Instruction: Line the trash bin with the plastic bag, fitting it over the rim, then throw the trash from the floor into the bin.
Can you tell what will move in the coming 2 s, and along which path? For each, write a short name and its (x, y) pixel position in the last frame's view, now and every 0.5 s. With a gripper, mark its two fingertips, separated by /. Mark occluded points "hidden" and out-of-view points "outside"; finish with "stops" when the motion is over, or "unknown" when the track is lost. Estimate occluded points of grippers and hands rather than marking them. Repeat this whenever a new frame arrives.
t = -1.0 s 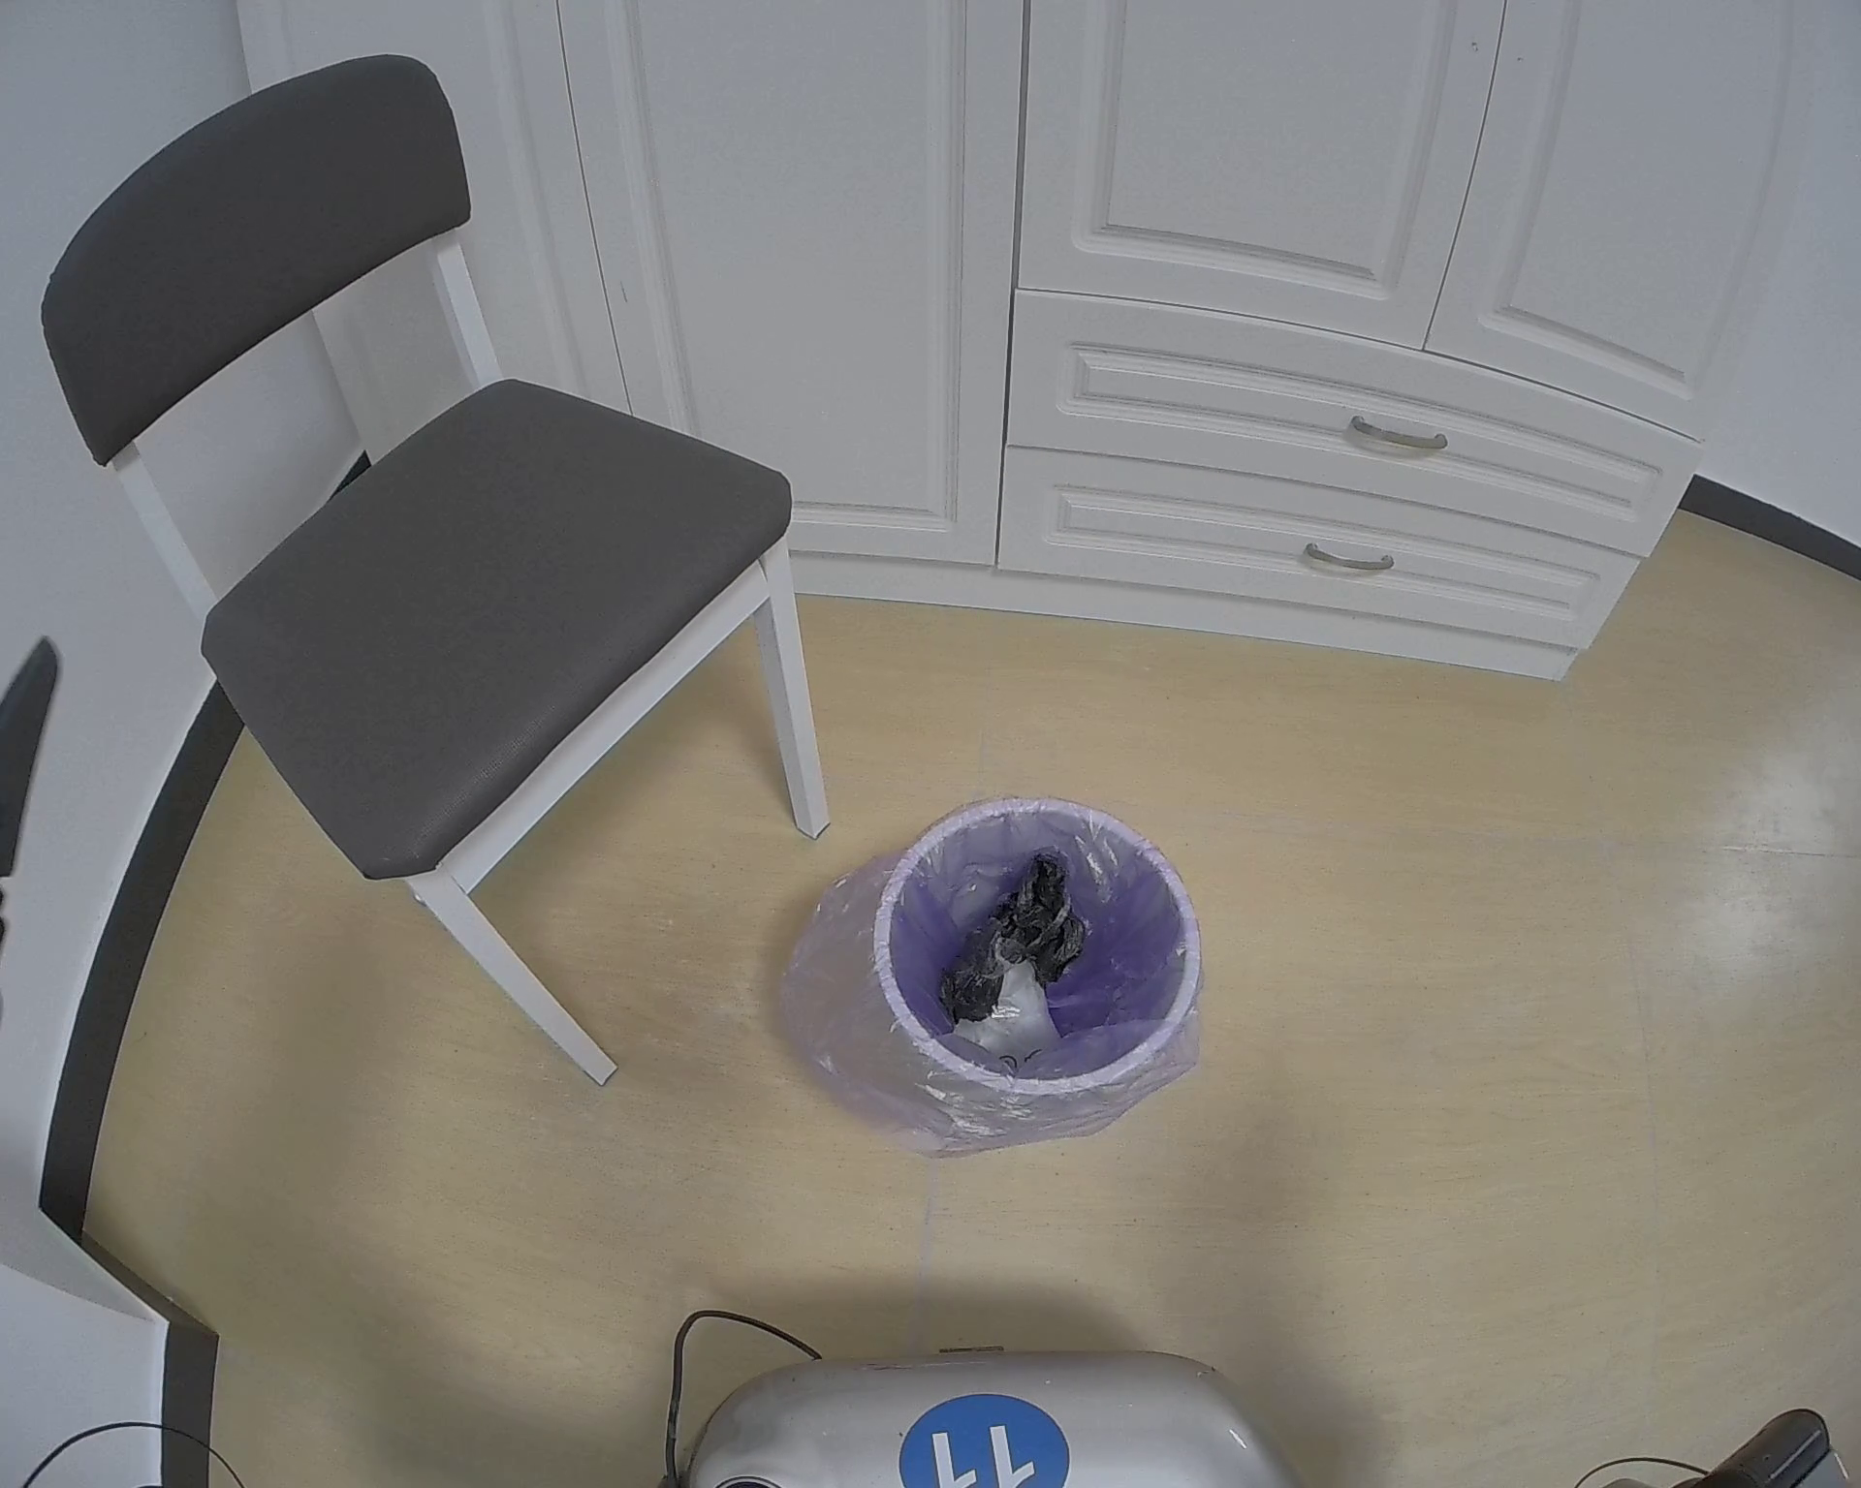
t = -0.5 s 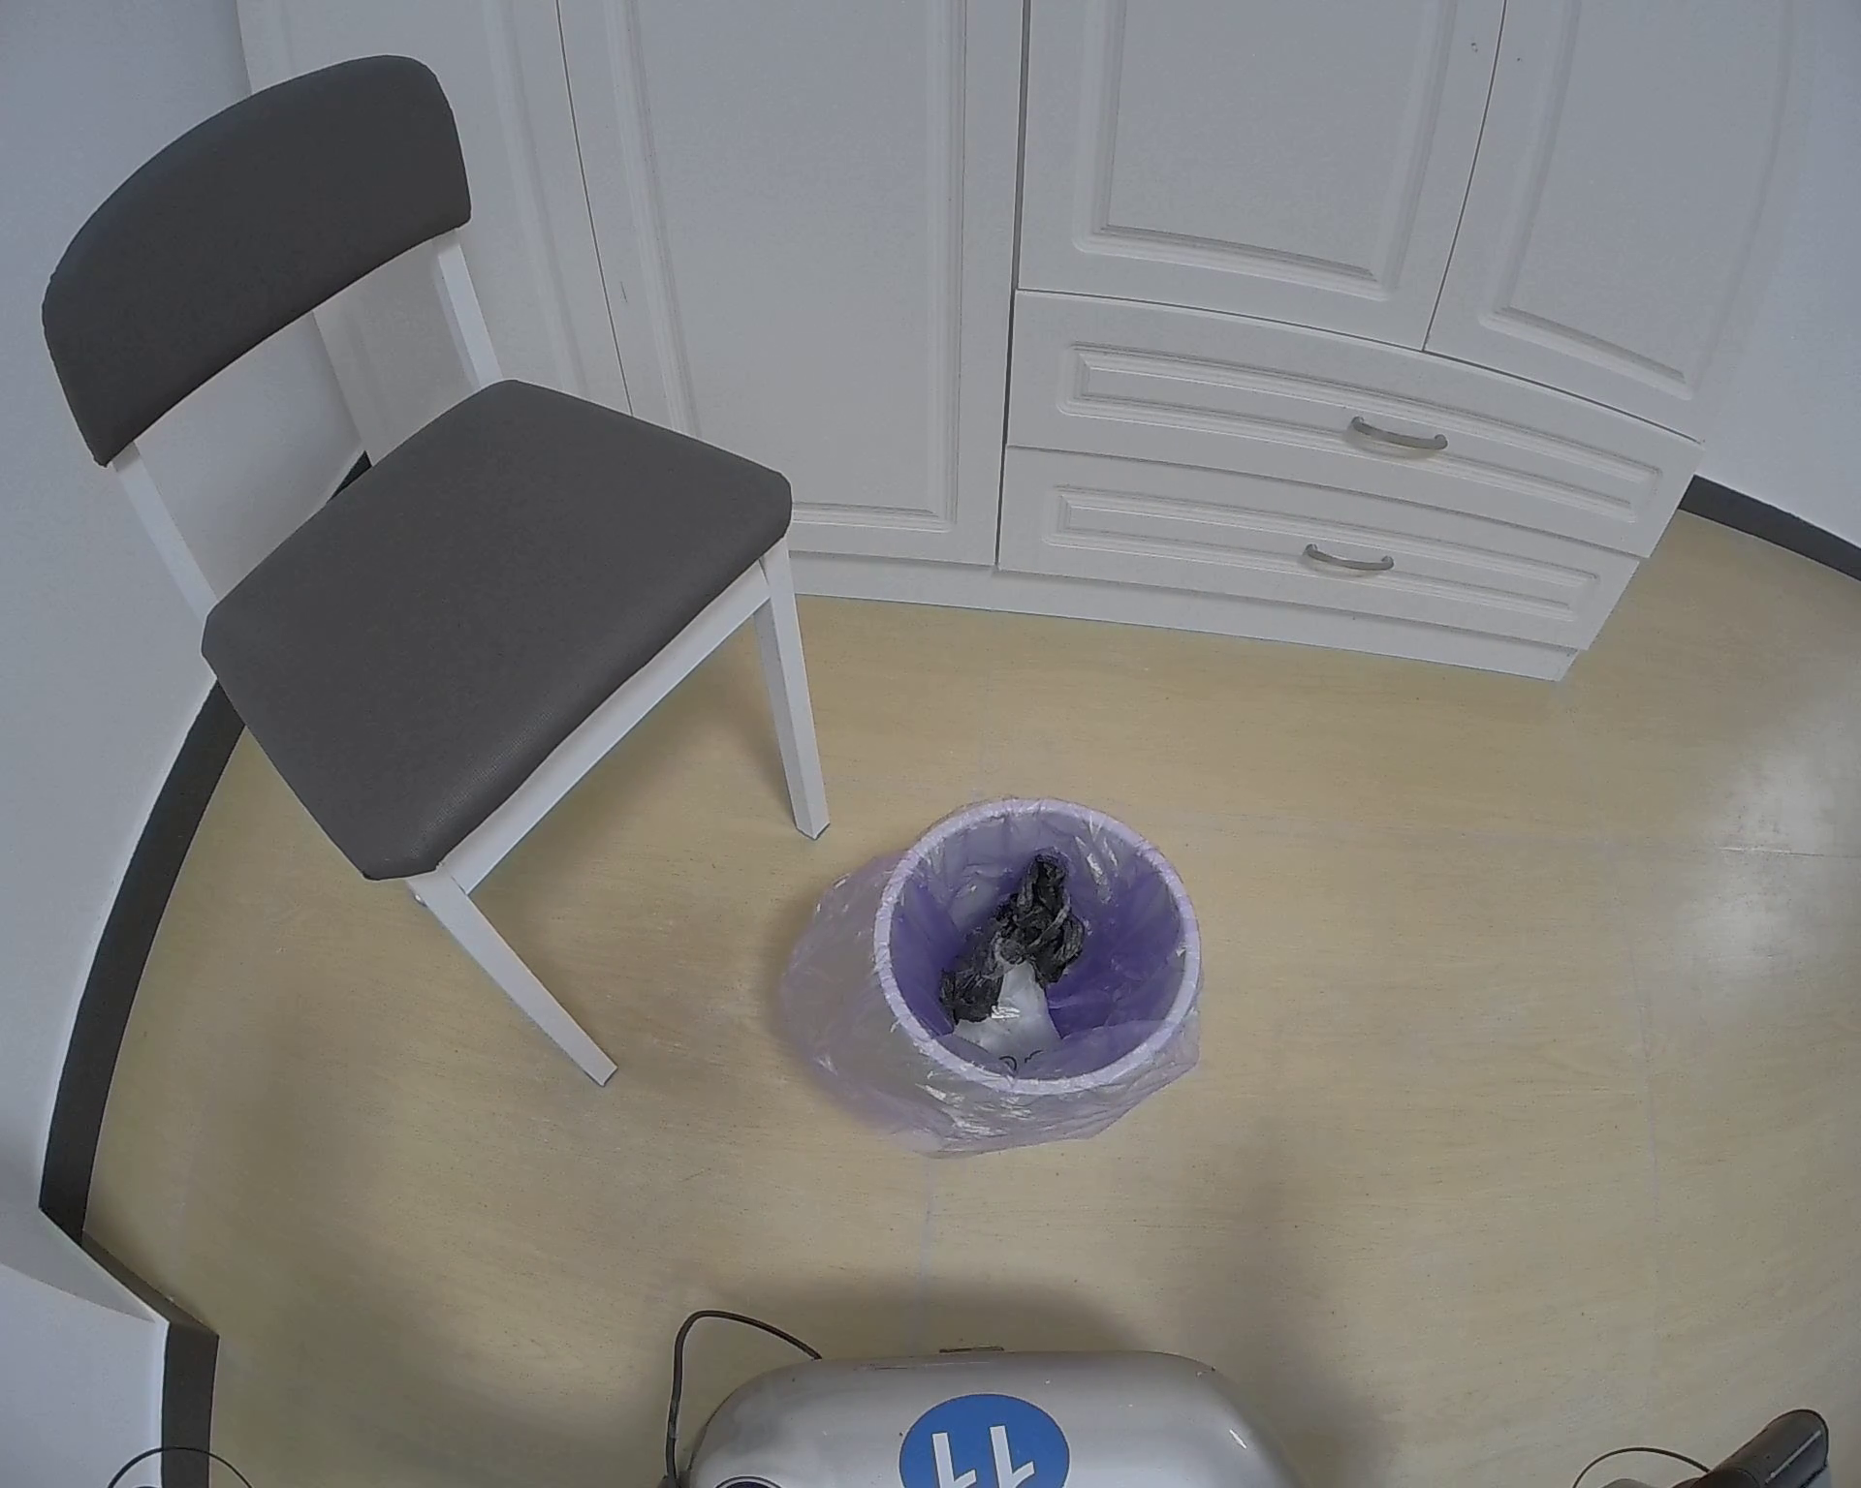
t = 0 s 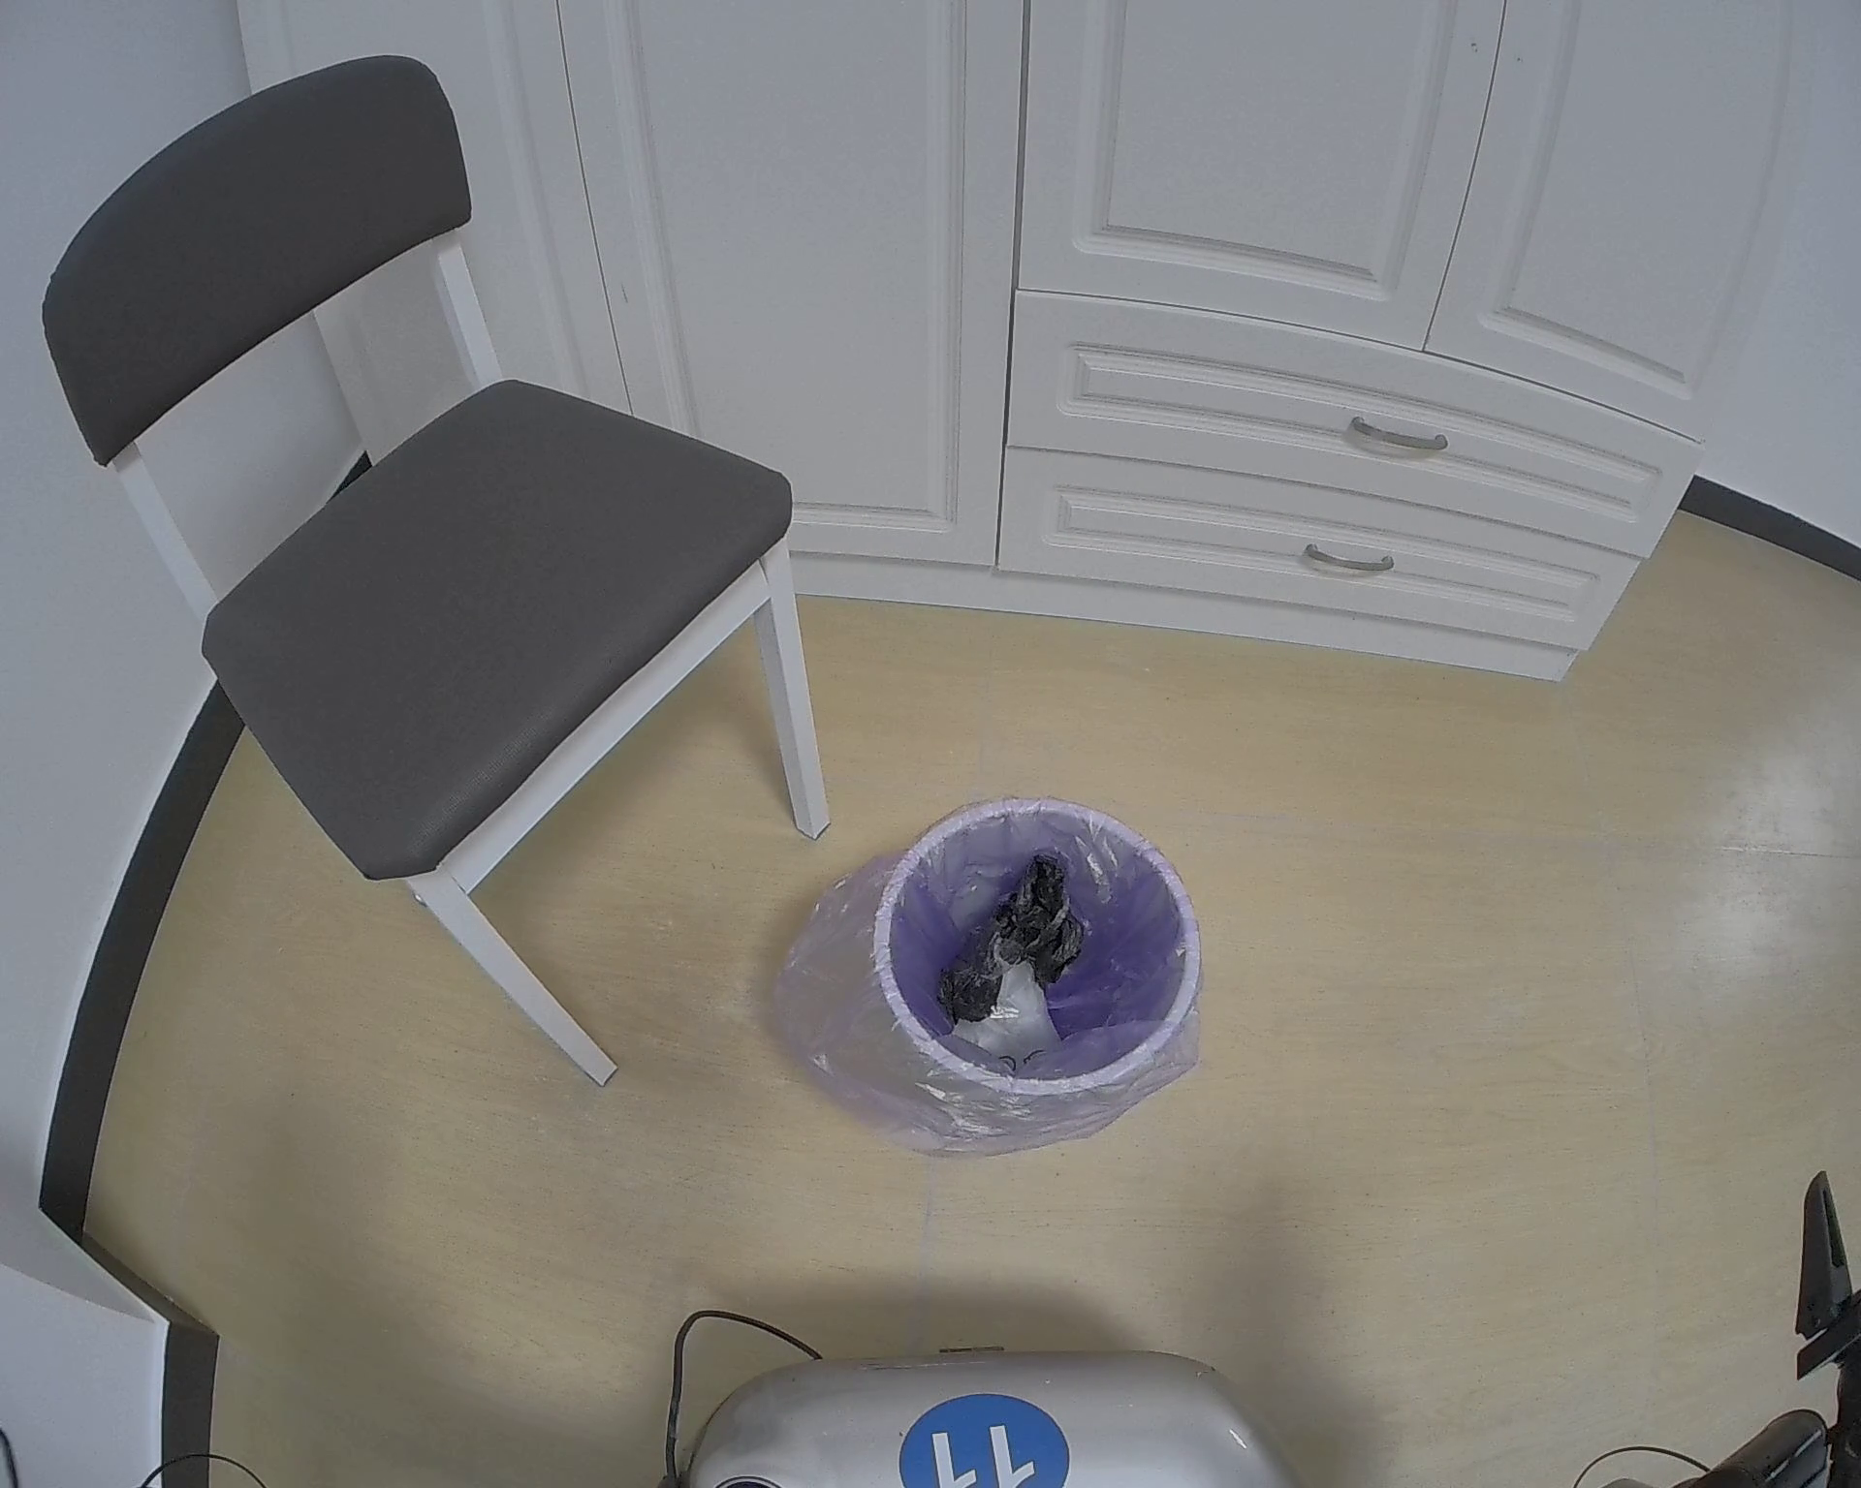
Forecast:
robot's left gripper: outside (37, 1235)/(153, 1269) stops
robot's right gripper: (1820, 1180)/outside (1789, 1210)/outside (1777, 1220)/outside (1769, 1228)/outside (1731, 1269)/(1831, 1200)

